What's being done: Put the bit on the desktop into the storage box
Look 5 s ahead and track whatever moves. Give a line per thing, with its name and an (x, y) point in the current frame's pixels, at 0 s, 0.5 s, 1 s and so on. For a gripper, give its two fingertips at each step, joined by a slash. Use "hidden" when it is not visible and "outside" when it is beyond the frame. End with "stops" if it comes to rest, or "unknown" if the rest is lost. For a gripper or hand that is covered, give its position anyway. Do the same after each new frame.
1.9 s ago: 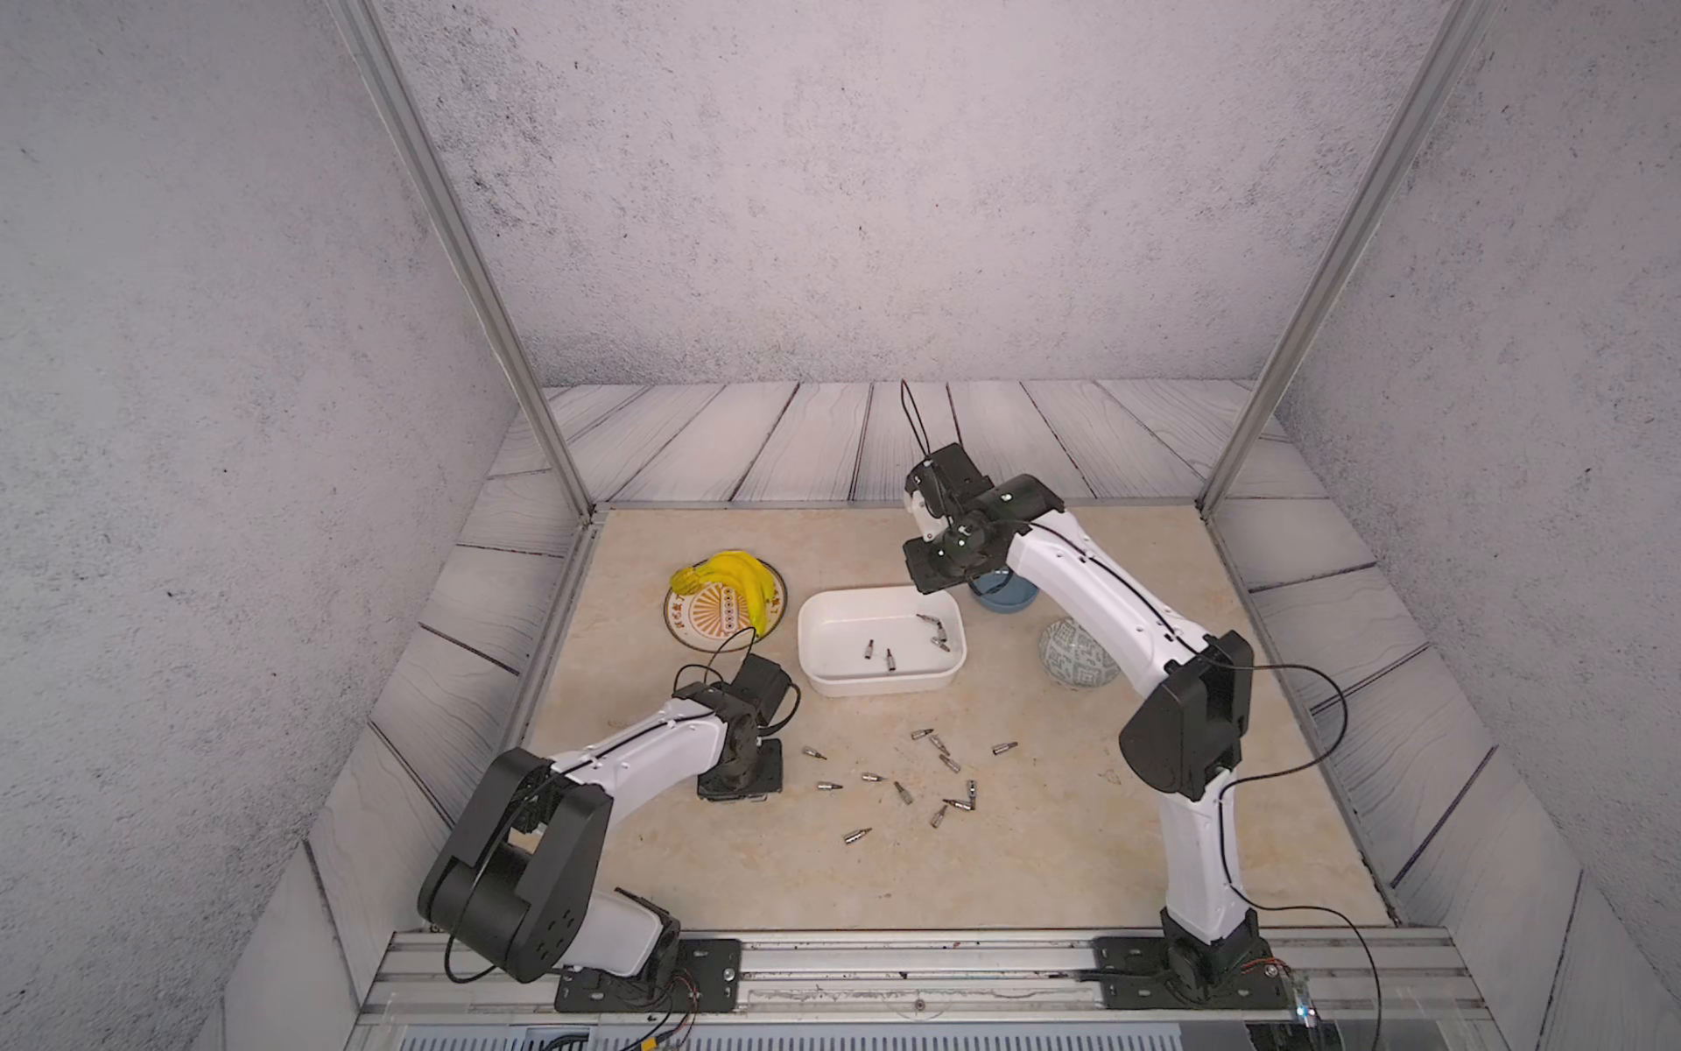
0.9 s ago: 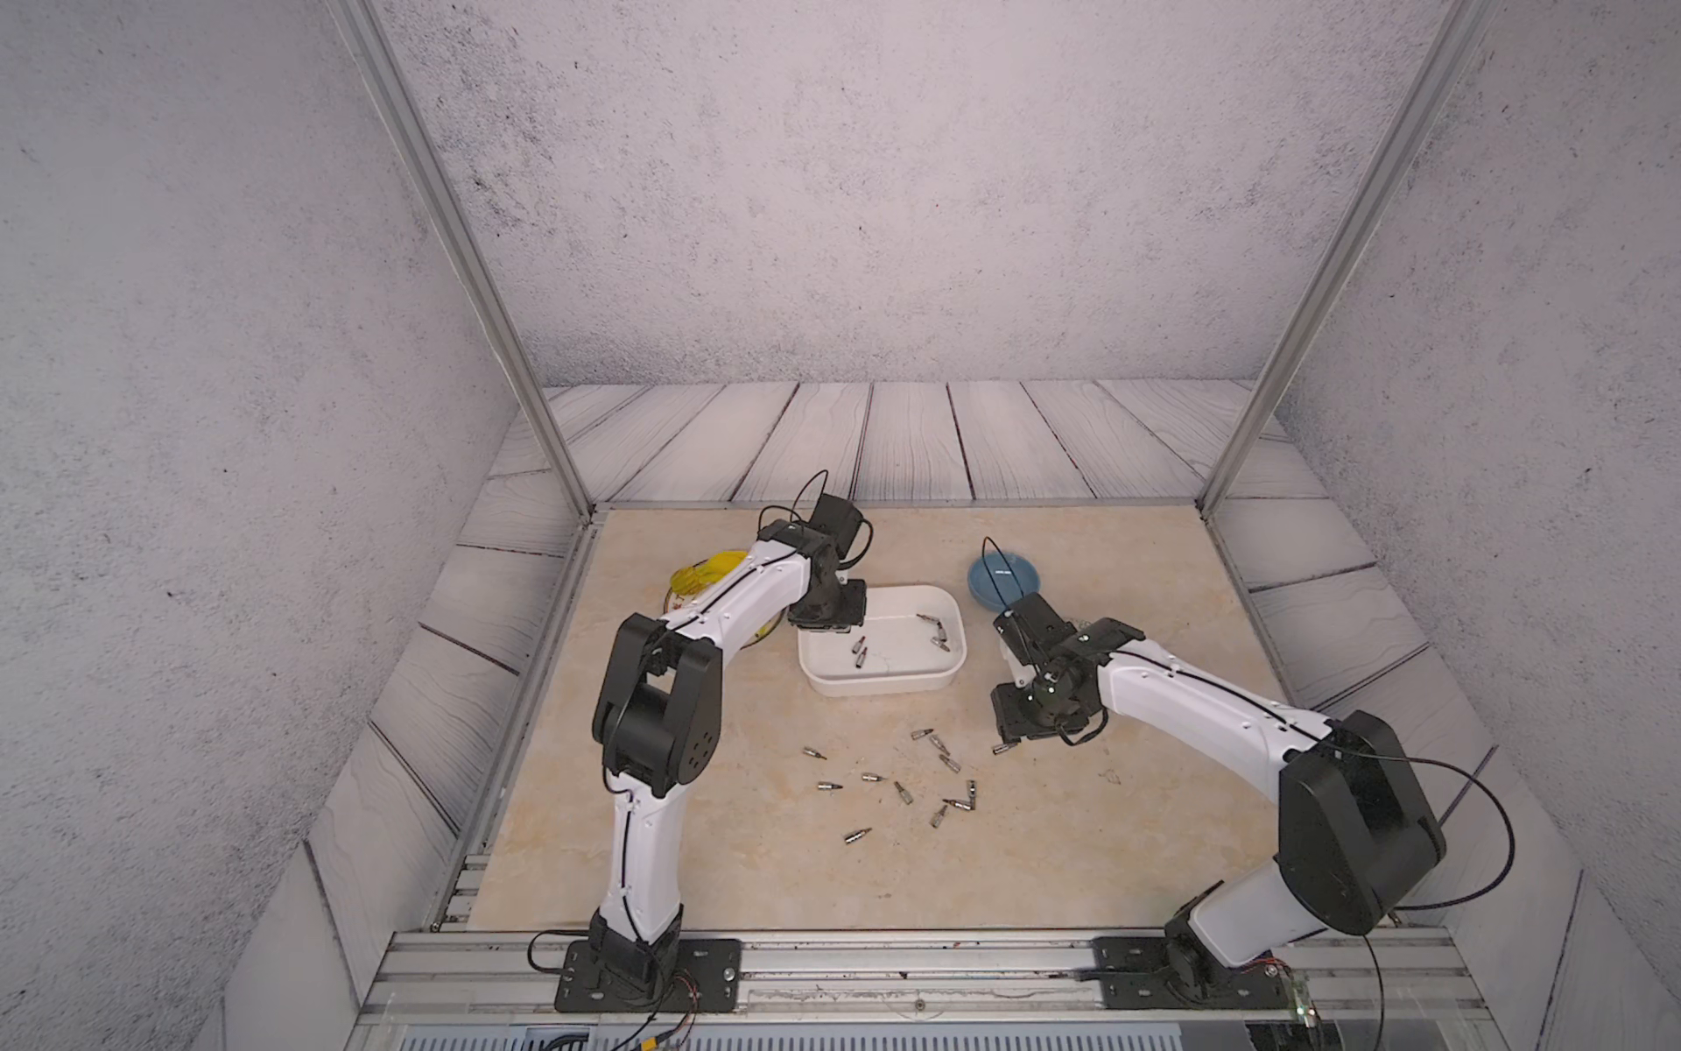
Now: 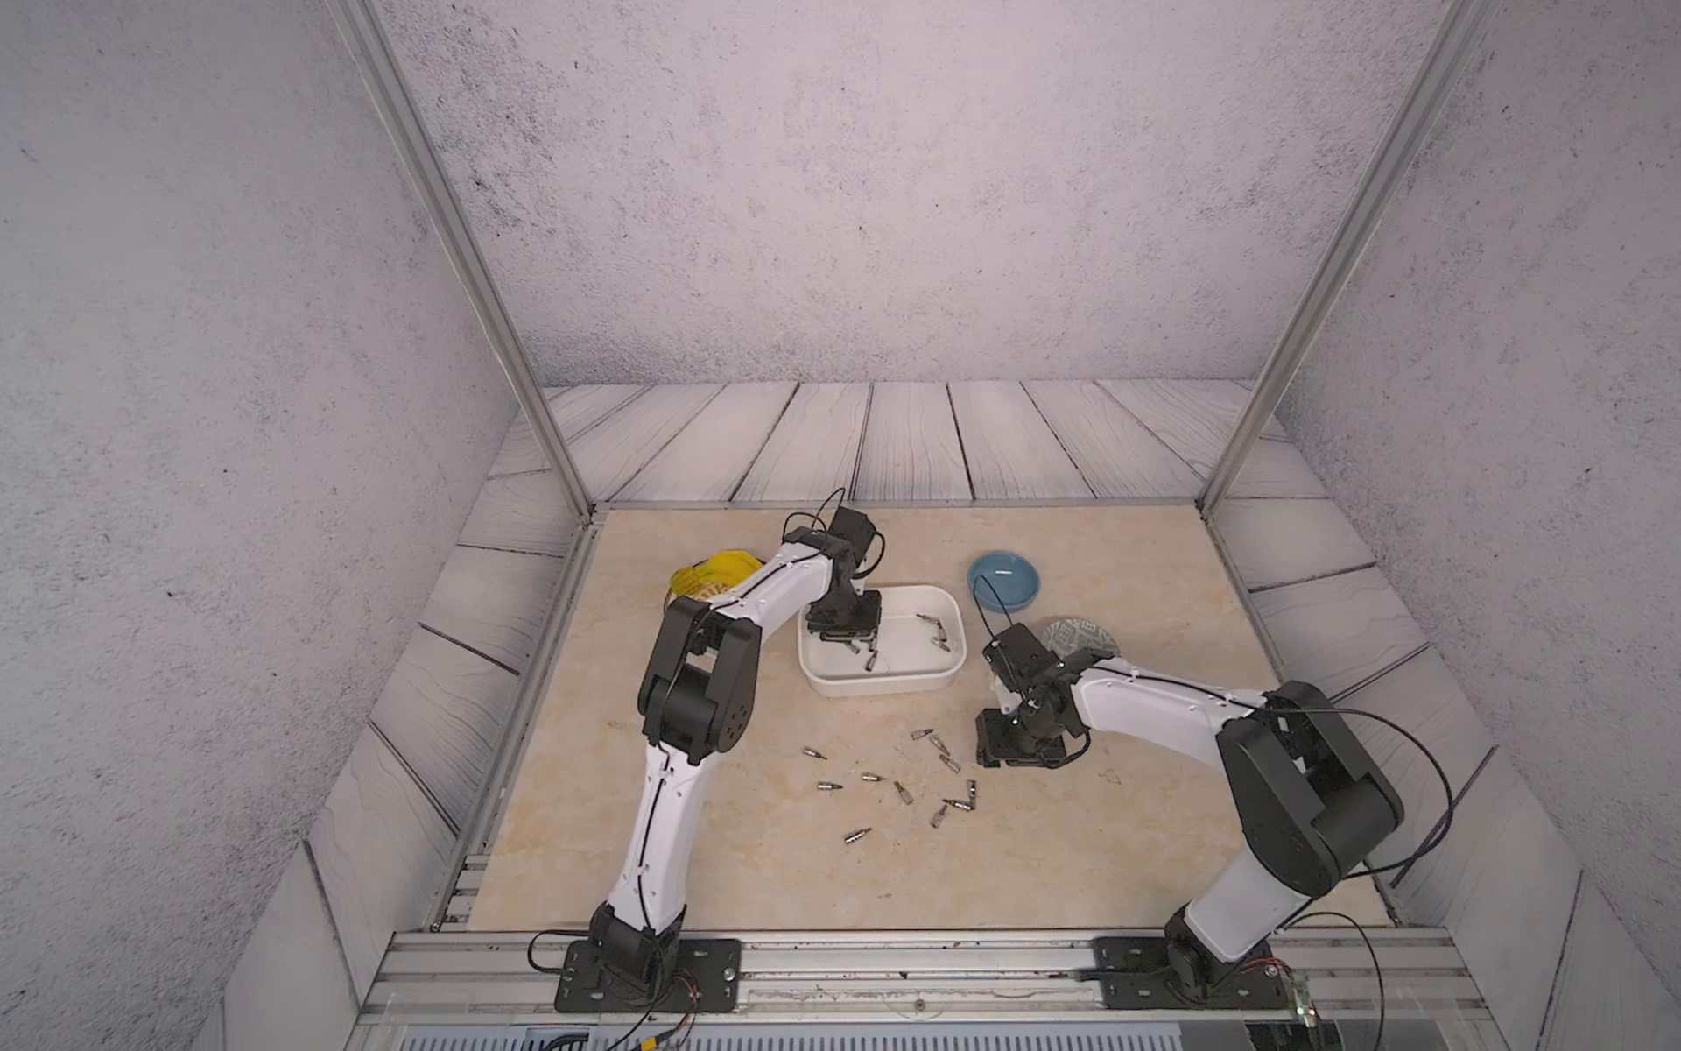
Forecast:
silver bit: (872, 644) (890, 644) (885, 644) (869, 638) (848, 625) stops
silver bit: (869, 660) (890, 662) (904, 665) (906, 665) (898, 665) stops
silver bit: (851, 646) (843, 652) (840, 654) (838, 657) (822, 665) hidden (814, 665) hidden hidden hidden hidden
robot's left gripper: (851, 639)/(871, 639) (837, 613)/(870, 613) (818, 628)/(853, 628) (797, 637)/(834, 638) (785, 655)/(822, 656) (774, 697)/(812, 696) (776, 742)/(813, 741) (786, 762)/(823, 761) (791, 770)/(828, 771) (799, 777)/(837, 780) (797, 781)/(834, 785)
robot's right gripper: (979, 761)/(1014, 761) (971, 747)/(1005, 747) (989, 750)/(1013, 747) (989, 747)/(1011, 741) (988, 740)/(1000, 737) (997, 740)/(1004, 738) (958, 619)/(965, 617) (919, 649)/(925, 647) (911, 656)/(917, 654) (903, 651)/(918, 647) (904, 618)/(923, 612)

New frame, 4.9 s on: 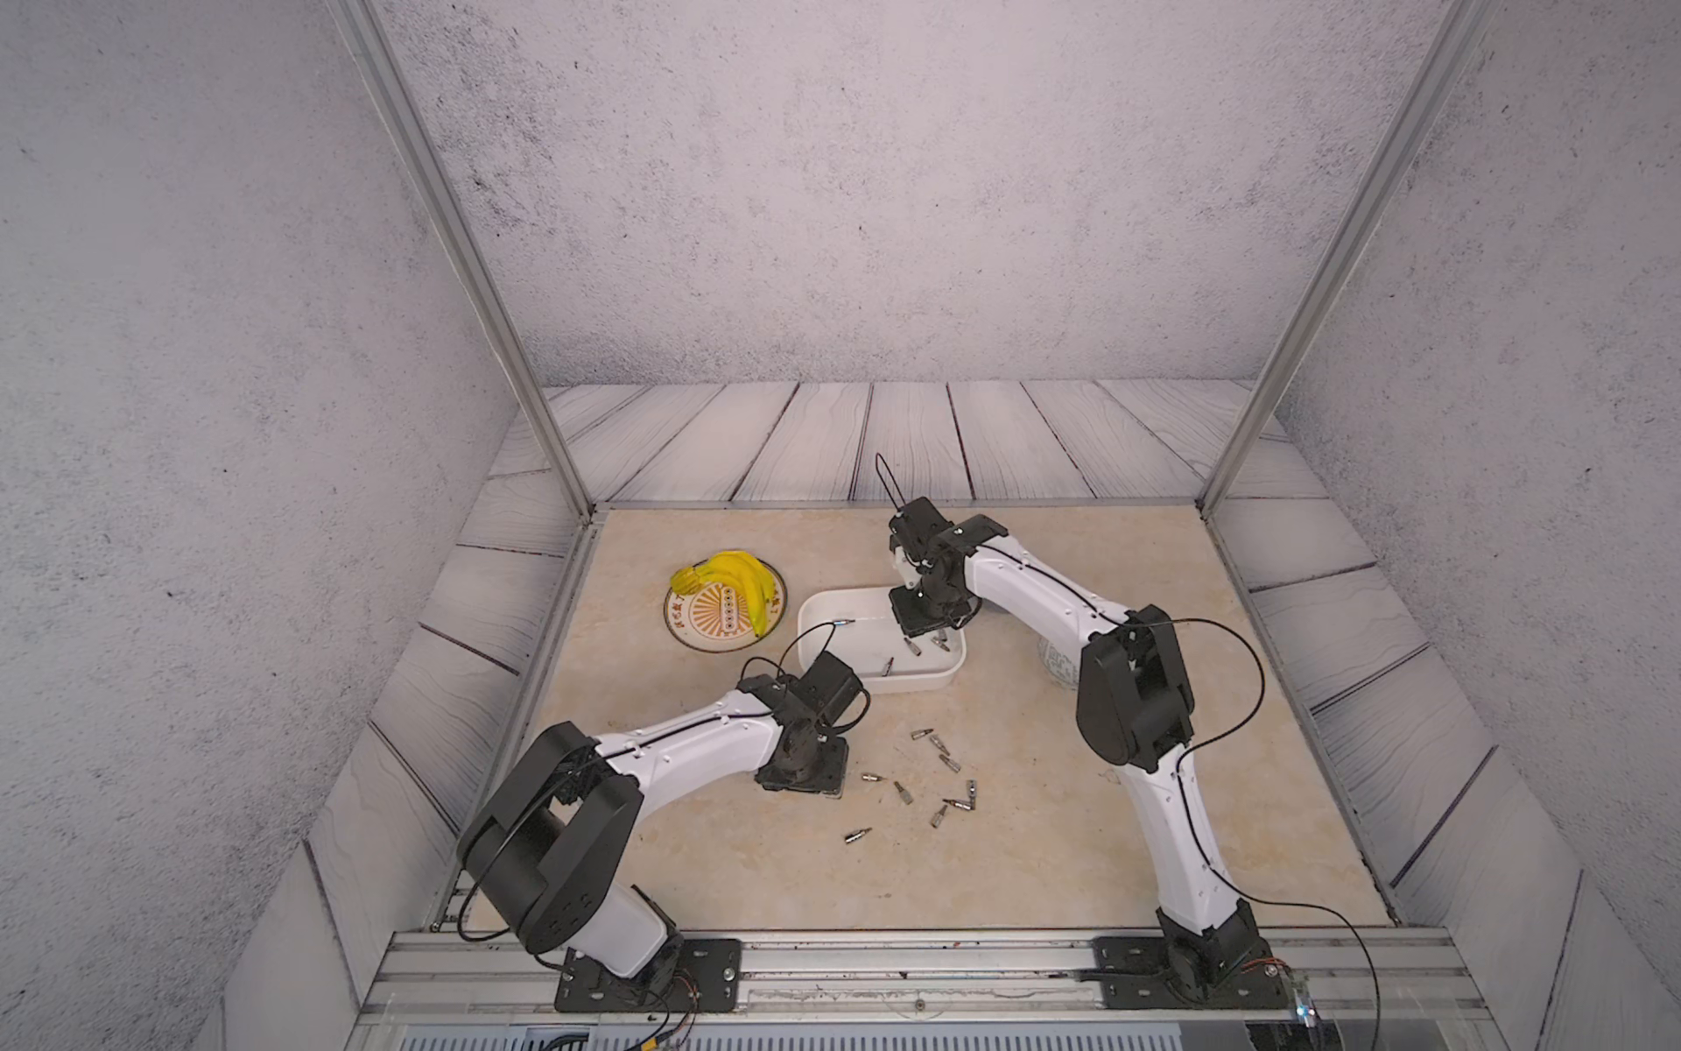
robot's right gripper: (903, 630)/(922, 625) (912, 598)/(932, 592) (923, 598)/(944, 592) (925, 603)/(946, 596) (933, 600)/(954, 593) (934, 604)/(955, 597) (934, 604)/(956, 597) (936, 604)/(957, 597) (940, 598)/(961, 591) (941, 599)/(963, 592) (952, 610)/(974, 602)

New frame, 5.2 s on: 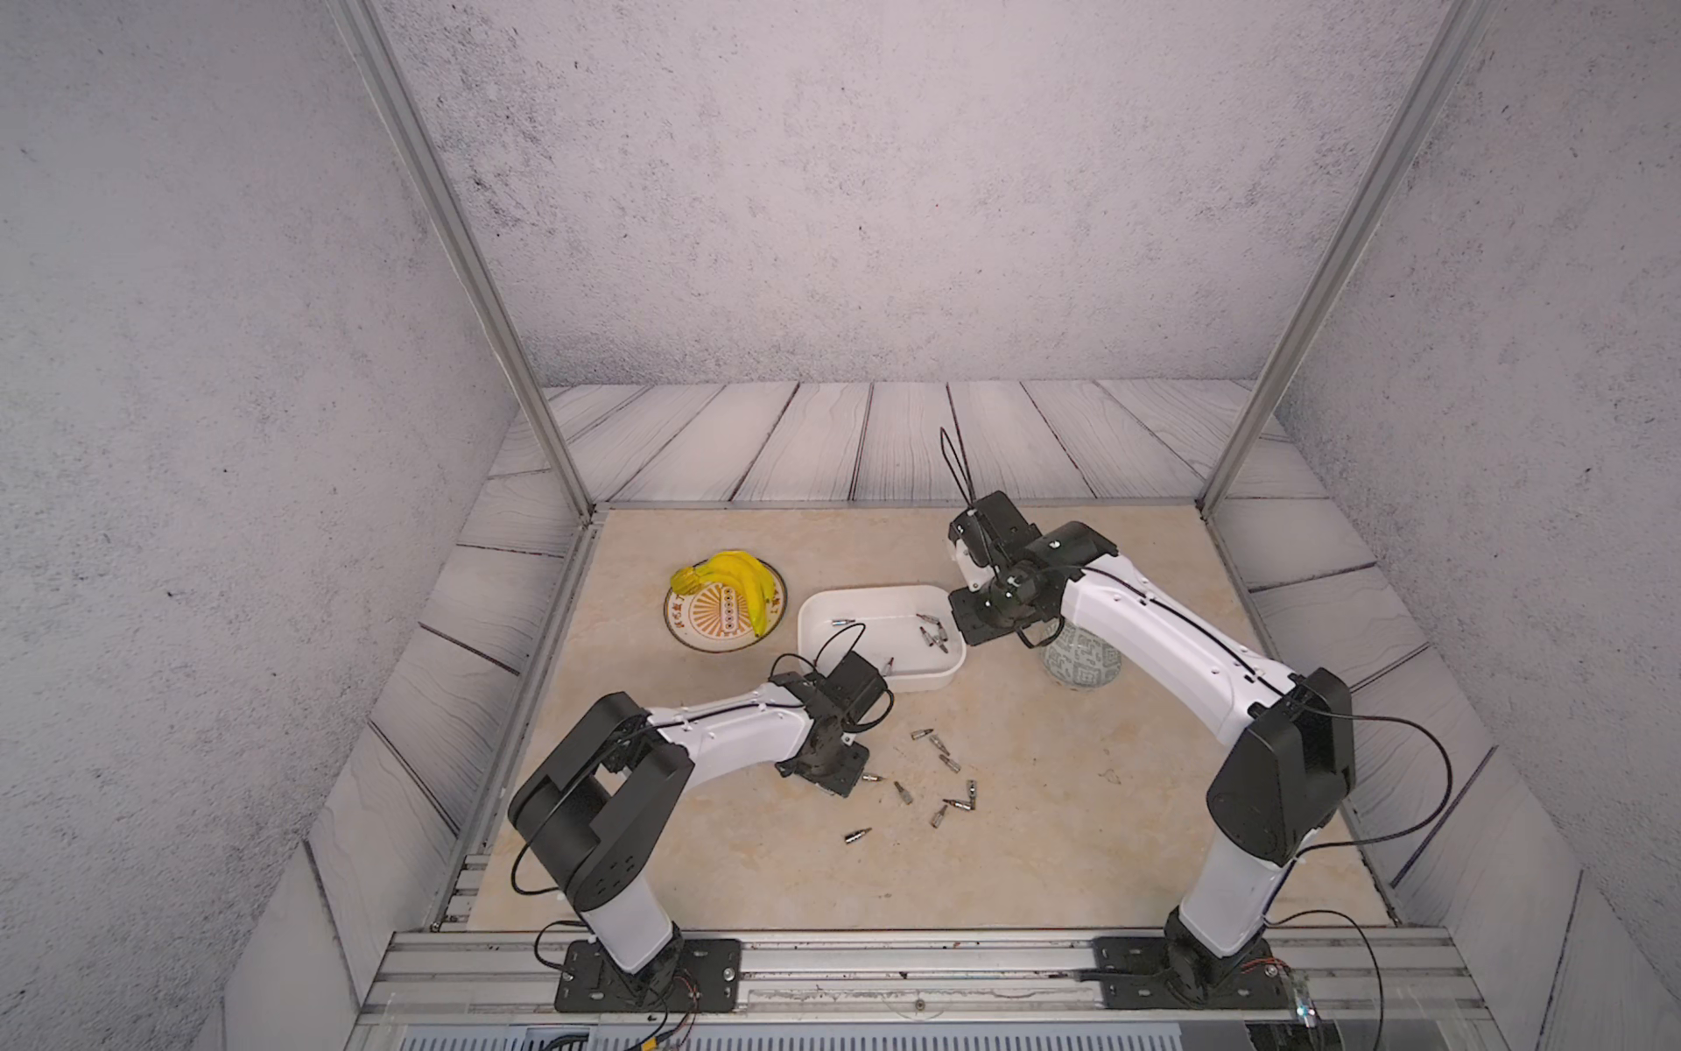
robot's left gripper: (830, 774)/(838, 778) (835, 774)/(841, 777) (853, 671)/(859, 674) (864, 657)/(870, 659) (872, 647)/(878, 649) (872, 654)/(877, 656) (869, 653)/(884, 658) (864, 616)/(895, 626) (827, 628)/(863, 638) (774, 704)/(814, 713) (792, 775)/(831, 786)
robot's right gripper: (962, 628)/(984, 621) (982, 718)/(1004, 711) (996, 732)/(1020, 728) (993, 756)/(1016, 752) (974, 781)/(996, 777) (964, 792)/(986, 787) (961, 792)/(979, 788) (967, 790)/(975, 788) (964, 762)/(972, 760) (936, 633)/(943, 632) (896, 641)/(903, 639)

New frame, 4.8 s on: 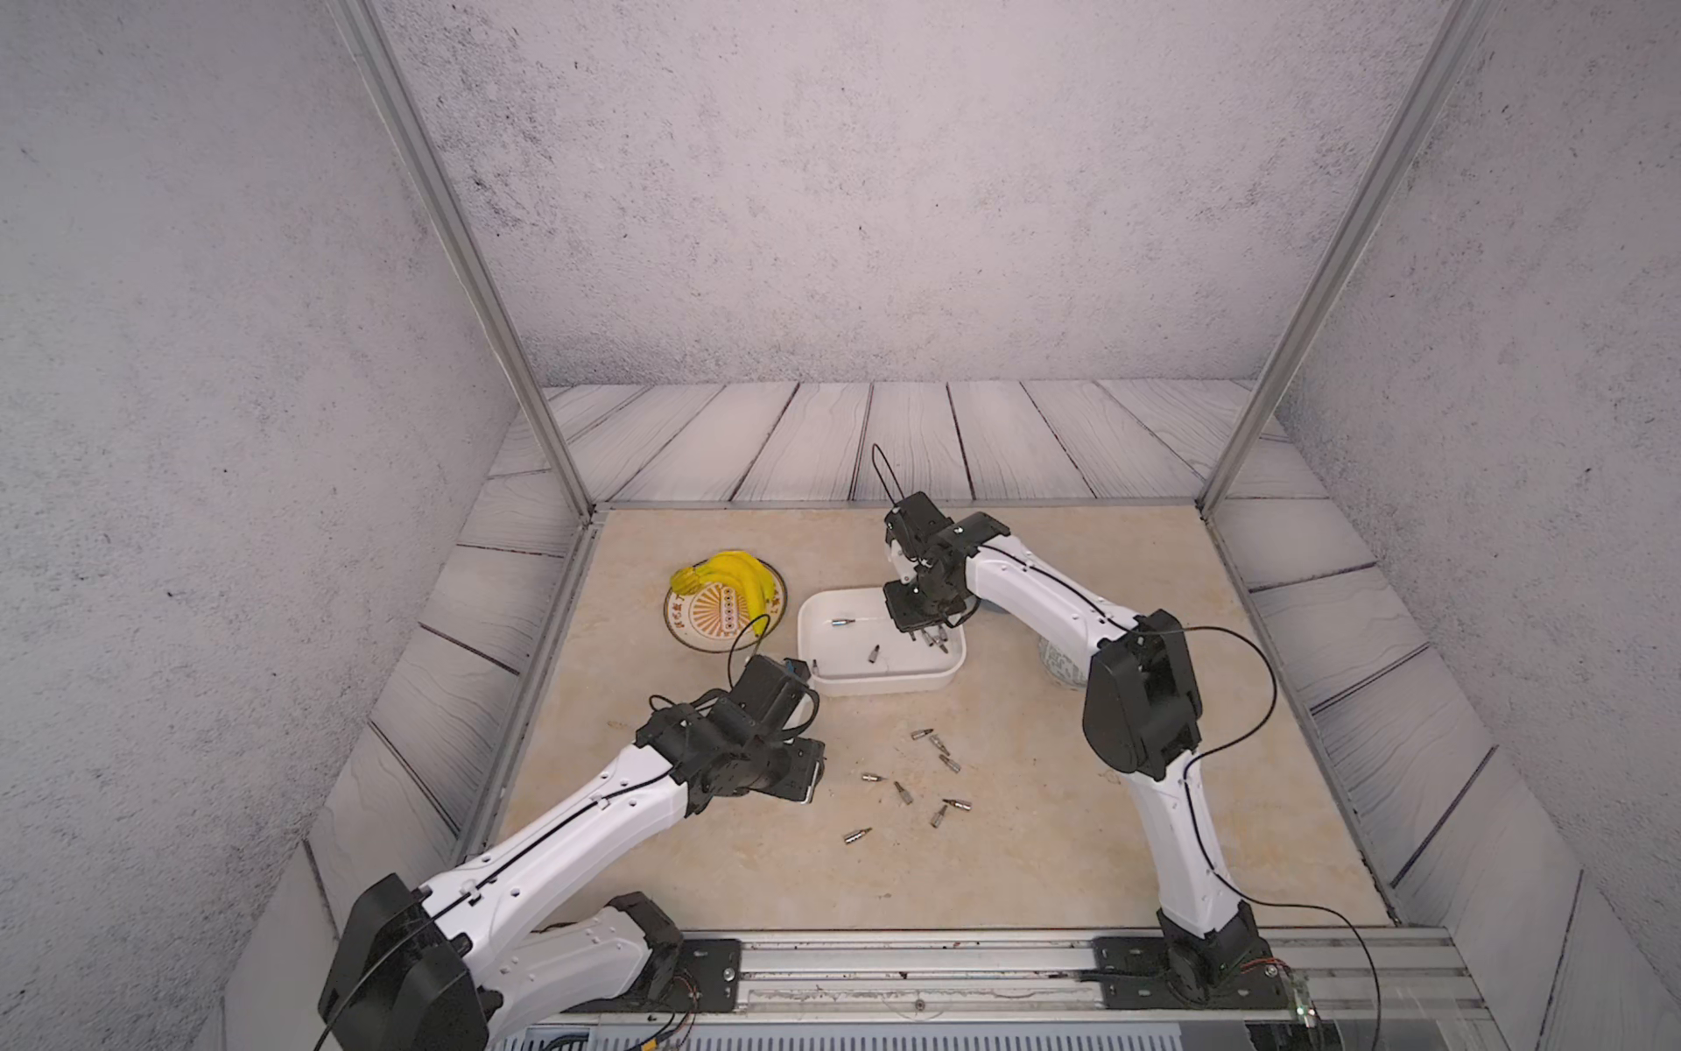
robot's left gripper: (781, 762)/(820, 772) (808, 792)/(846, 807) (826, 817)/(859, 839) (833, 820)/(864, 843) (840, 828)/(859, 844) (847, 831)/(853, 835) (866, 710)/(872, 714) (870, 651)/(875, 654) (877, 646)/(882, 648) stops
robot's right gripper: (900, 624)/(906, 623) (896, 658)/(903, 656) (895, 662)/(902, 661) (891, 655)/(907, 651) (898, 611)/(917, 606) (948, 636)/(968, 630) (1018, 728)/(1041, 723) (1006, 778)/(1035, 772) (969, 827)/(998, 813) (956, 817)/(985, 801) (950, 809)/(974, 795)

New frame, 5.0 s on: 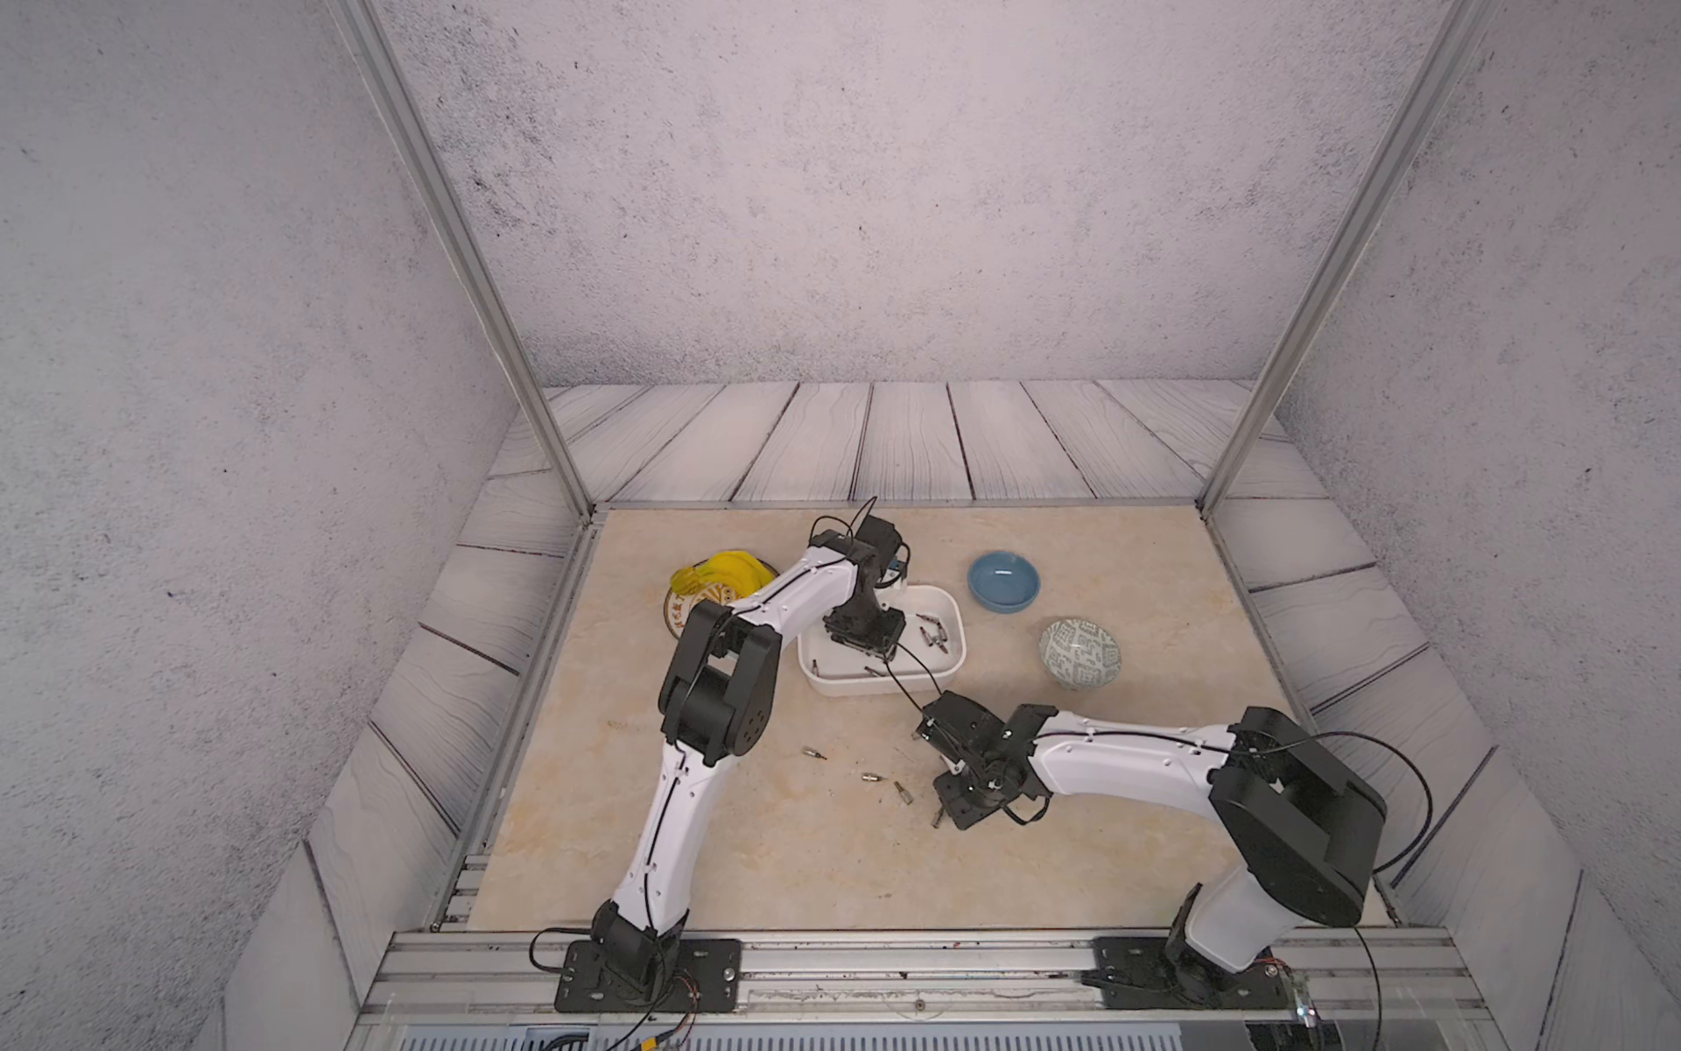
robot's left gripper: (865, 647)/(892, 656) (845, 582)/(882, 595) (799, 683)/(840, 694) (779, 730)/(822, 738) (761, 747)/(805, 752) (768, 746)/(812, 749) stops
robot's right gripper: (950, 809)/(974, 795) (954, 808)/(970, 798) (962, 810)/(968, 807) (932, 700)/(938, 697) (901, 644)/(907, 642) (904, 660)/(910, 658) (908, 664)/(913, 662) (907, 662)/(918, 657) (909, 659)/(922, 654) stops

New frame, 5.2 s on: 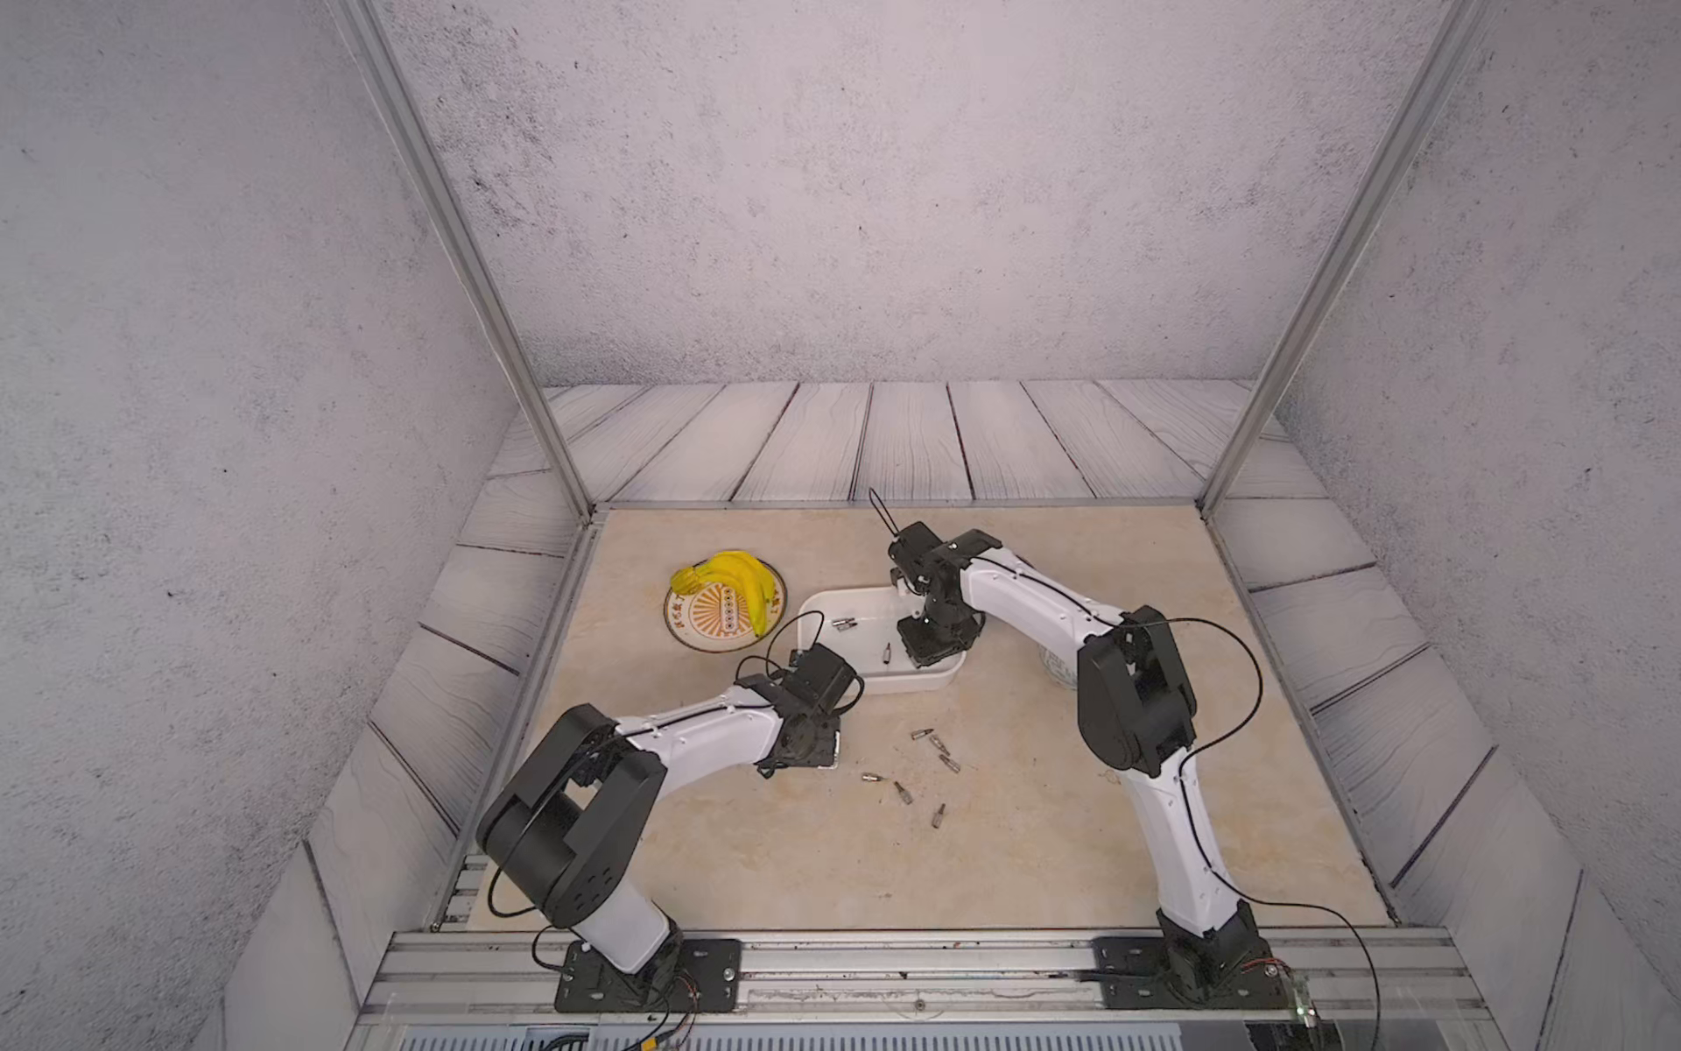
robot's left gripper: (780, 745)/(823, 747) (779, 747)/(821, 749) (774, 758)/(815, 760) (780, 767)/(810, 769) (789, 765)/(803, 766) (799, 761)/(805, 761) (819, 672)/(824, 672) (841, 641)/(846, 641) (847, 657)/(852, 657) (845, 651)/(861, 652) (833, 615)/(869, 617)
robot's right gripper: (922, 662)/(936, 656) (925, 655)/(939, 649) (926, 657)/(940, 651) (930, 656)/(944, 650) (950, 685)/(964, 679) (965, 757)/(980, 750) (959, 768)/(979, 760) (952, 765)/(972, 756) (946, 771)/(965, 762) stops

